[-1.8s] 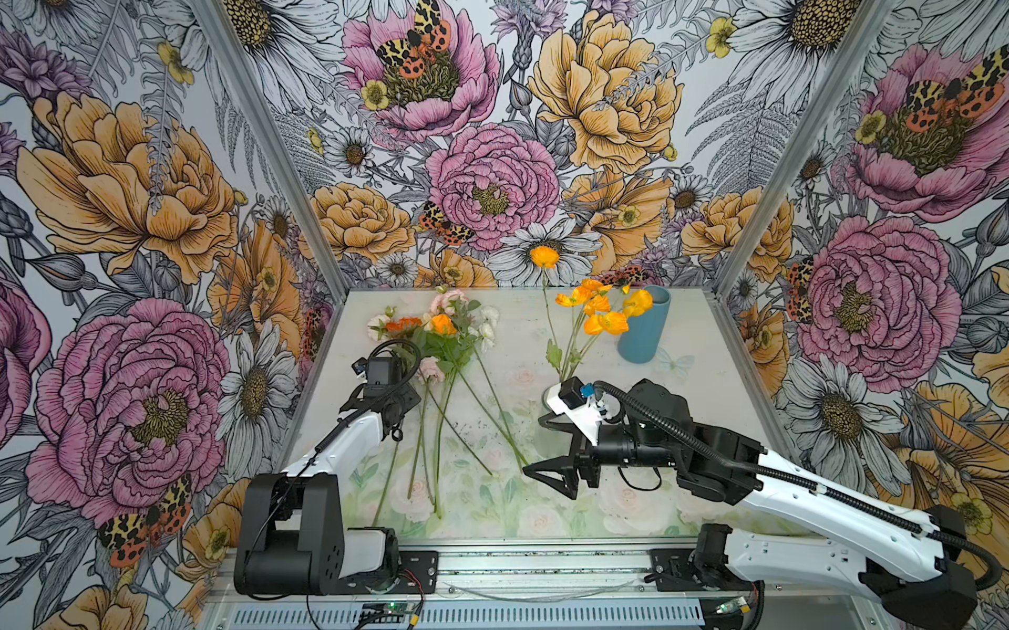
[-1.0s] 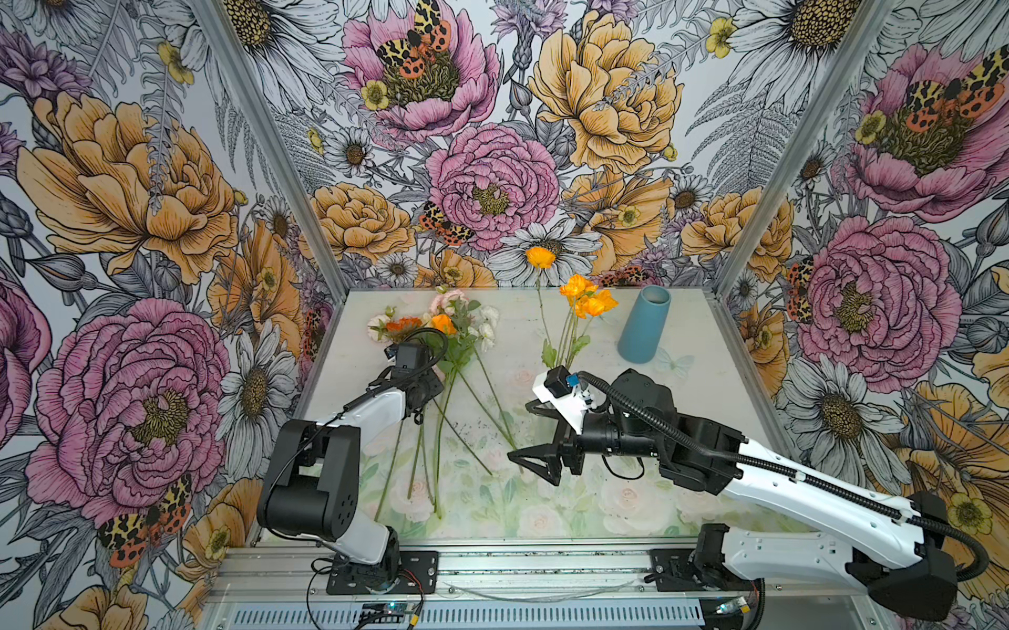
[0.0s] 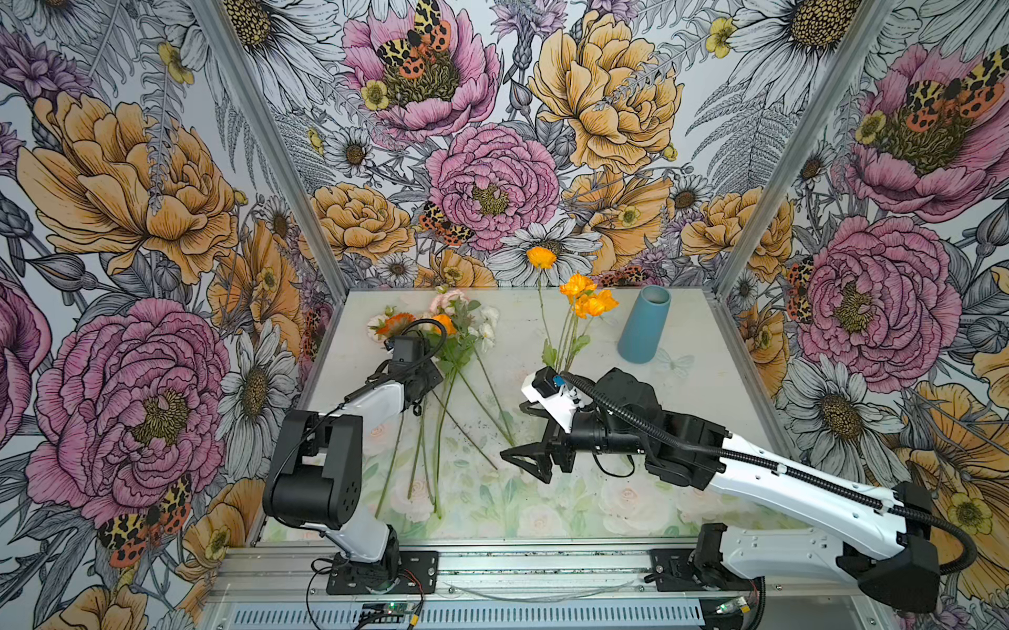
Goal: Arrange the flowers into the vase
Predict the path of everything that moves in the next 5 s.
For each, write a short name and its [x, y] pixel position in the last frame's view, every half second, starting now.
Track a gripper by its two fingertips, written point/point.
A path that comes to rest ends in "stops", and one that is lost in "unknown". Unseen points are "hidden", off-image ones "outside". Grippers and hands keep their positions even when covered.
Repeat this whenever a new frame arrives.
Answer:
orange gerbera flower: [429, 375] [435, 345] [431, 282] [485, 259] [508, 264] [526, 308] [539, 336] [539, 349] [529, 356] [510, 362] [491, 368]
robot's left gripper: [425, 378]/[427, 377] [426, 350]/[427, 350] [454, 297]/[456, 298] [513, 279]/[514, 279] [526, 283]/[528, 283] [542, 324]/[543, 325] [554, 357]/[555, 358] [555, 371]/[557, 373] [534, 366]/[560, 386] [484, 377]/[511, 394] [491, 397]/[515, 413]
robot's right gripper: [502, 454]/[520, 409] [514, 435]/[536, 393] [567, 396]/[599, 367] [579, 403]/[612, 377] [579, 403]/[612, 378] [573, 404]/[606, 379] [571, 405]/[604, 380] stops

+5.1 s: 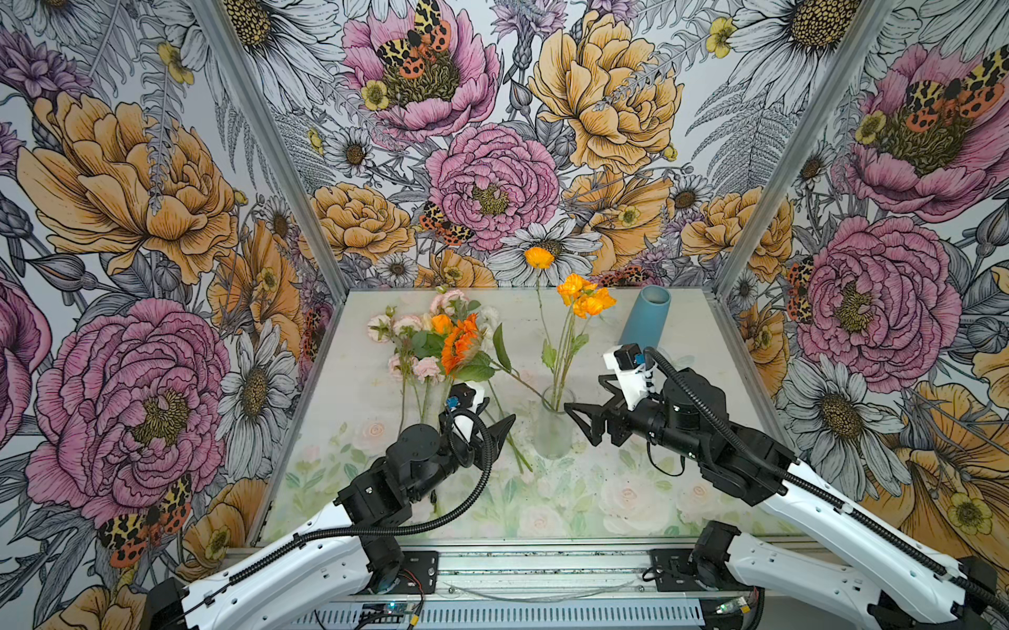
pink rose spray with bud: [468, 354] [468, 354] [468, 354] [468, 354] [468, 354] [465, 358] [451, 337] [360, 299] [339, 220] [574, 213] [539, 181]
robot's left gripper: [489, 400]/[514, 417] [467, 409]/[490, 413] [472, 371]/[481, 366] [480, 359]/[487, 354] [479, 364]/[486, 358] [484, 367]/[488, 364] [468, 347]/[469, 346] [398, 337]/[400, 336] [431, 319]/[433, 320] [581, 309]/[582, 310] [580, 280]/[581, 281]

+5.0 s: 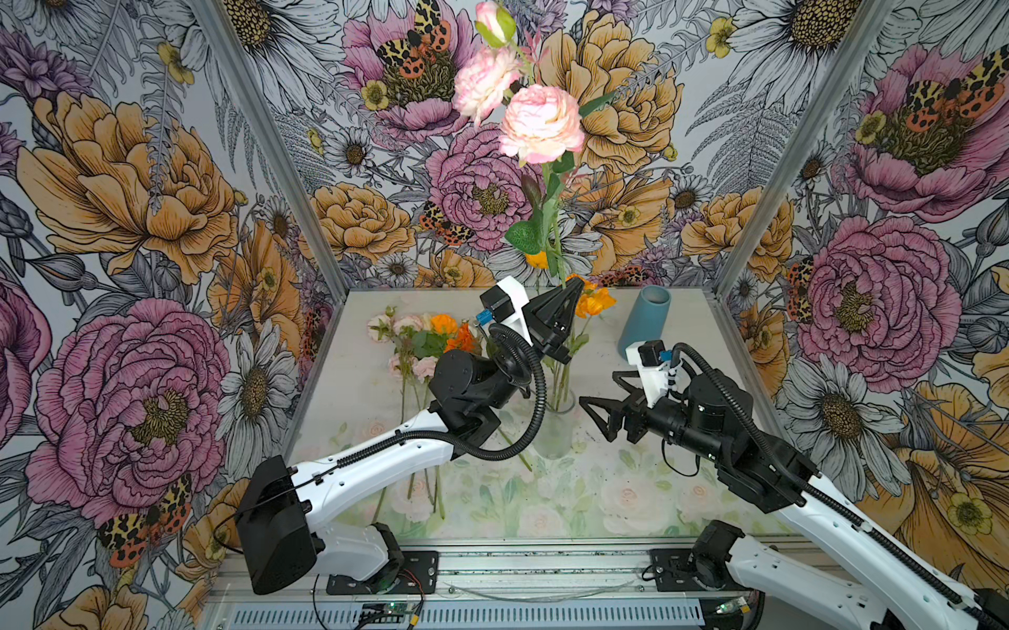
orange gerbera flower: [489, 375] [489, 373] [487, 378] [489, 375] [489, 376] [496, 367] [536, 346] [521, 347] [493, 385] [491, 368] [489, 372]
pink rose spray with bud: [539, 181] [577, 224] [587, 304] [624, 317] [627, 312] [634, 315] stops
yellow-orange rose: [465, 375] [465, 375] [465, 375] [465, 375] [465, 375] [465, 375] [465, 375] [466, 375] [468, 372] [451, 362] [386, 327]
robot's left gripper: [580, 280]/[581, 281] [590, 308]/[591, 309] [591, 364]/[597, 371] [582, 359]/[602, 383] [572, 361]/[592, 385] [536, 367]/[553, 387] [480, 399]/[490, 398] [468, 393]/[475, 385] [472, 381]/[475, 377] [468, 364]/[469, 363] [408, 362]/[409, 362]
robot's right gripper: [581, 399]/[613, 376] [581, 400]/[613, 376] [578, 401]/[610, 375] [573, 397]/[605, 371] [570, 398]/[599, 369] [579, 404]/[610, 377] [579, 424]/[608, 398] [580, 425]/[609, 399] [579, 425]/[608, 399] [574, 422]/[603, 397] [576, 406]/[606, 382]

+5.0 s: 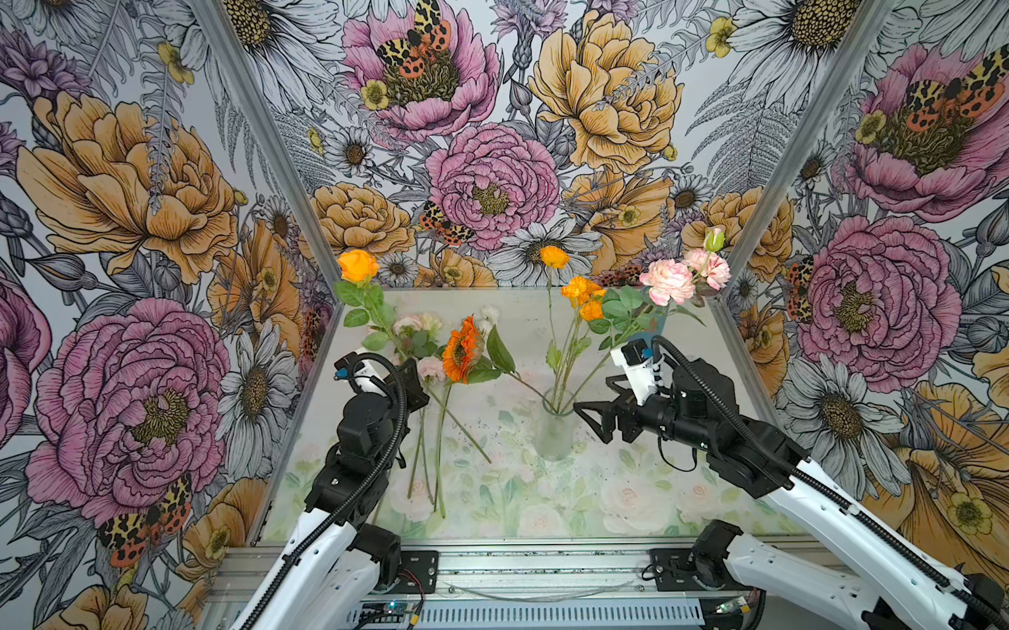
yellow-orange rose: [388, 331] [353, 280] [517, 236] [565, 258] [572, 293] [579, 317] [582, 327] stops
robot's left gripper: [412, 361]/[413, 361] [394, 339]/[395, 339] [528, 310]/[529, 311] [561, 309]/[562, 310] [564, 340]/[565, 340] [563, 371]/[573, 380] [538, 370]/[573, 403] [523, 411]/[555, 448] [517, 422]/[549, 457] stops
robot's right gripper: [575, 407]/[605, 383] [583, 402]/[615, 380] [585, 416]/[618, 395] [588, 420]/[620, 398] [583, 421]/[615, 399] [580, 420]/[612, 398] [570, 424]/[600, 402] [554, 434]/[584, 408] [545, 429]/[576, 402] [541, 417]/[574, 391] [543, 406]/[565, 388]

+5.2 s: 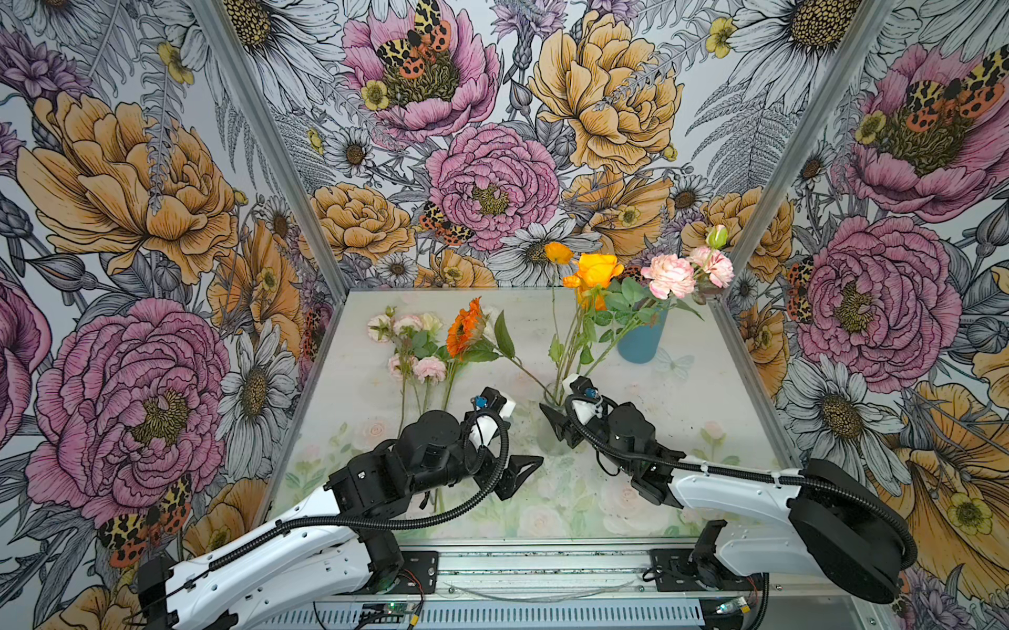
orange gerbera flower: [495, 358] [505, 308] [523, 253] [520, 246] [508, 255] stops
pink rose spray with bud: [640, 312] [638, 270] [640, 226] [627, 222] [615, 226] stops
yellow-orange rose: [587, 321] [588, 279] [595, 234] [588, 232] [577, 236] stops
orange poppy spray: [574, 323] [578, 281] [585, 236] [580, 233] [568, 239] stops
clear glass vase: [557, 419] [559, 374] [562, 328] [552, 324] [545, 333] stops
robot's left gripper: [510, 426]/[541, 460] [507, 413]/[539, 444] [502, 396]/[534, 419] [499, 393]/[529, 415] [497, 391]/[527, 414] [495, 391]/[526, 414] [492, 390]/[523, 414] [443, 356]/[482, 358] [389, 371]/[435, 361] [500, 377]/[540, 398] [548, 362]/[587, 386]
robot's right gripper: [543, 403]/[565, 385] [553, 355]/[578, 342] [551, 298]/[575, 290] [541, 298]/[564, 291] [533, 306]/[556, 298] [532, 306]/[559, 296] [532, 305]/[567, 292] [567, 342]/[605, 329] [639, 364]/[684, 362] [655, 350]/[699, 355] [648, 306]/[687, 304]

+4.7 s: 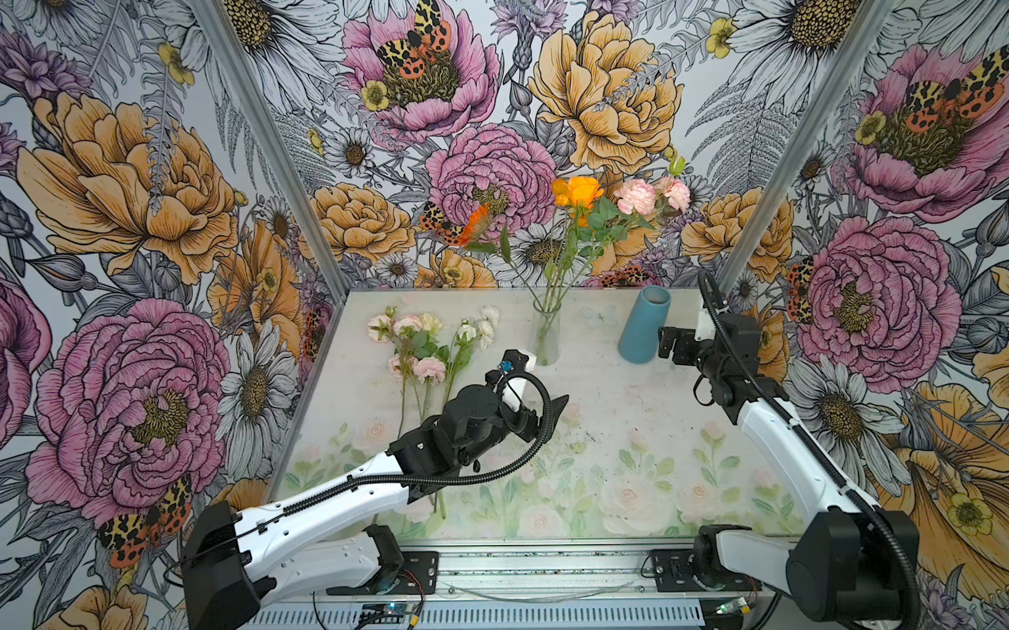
blue vase: [643, 326] [643, 326] [643, 326] [643, 326] [643, 326] [647, 342] [623, 364] [571, 397] [550, 416] stops
robot's left gripper: [527, 372]/[566, 397] [552, 360]/[591, 384] [543, 358]/[583, 378] [524, 357]/[564, 373] [523, 357]/[562, 373] [515, 357]/[555, 373] [493, 372]/[534, 387] [453, 399]/[494, 397] [459, 422]/[497, 418] [456, 424]/[495, 419] [449, 422]/[488, 415]
robot's right gripper: [659, 330]/[701, 333] [644, 298]/[682, 296] [631, 303]/[667, 298] [630, 303]/[665, 299] [634, 305]/[664, 302] [639, 317]/[670, 314] [619, 339]/[651, 333] [558, 382]/[585, 363] [534, 406]/[557, 381] [525, 411]/[549, 386] [524, 409]/[549, 383]

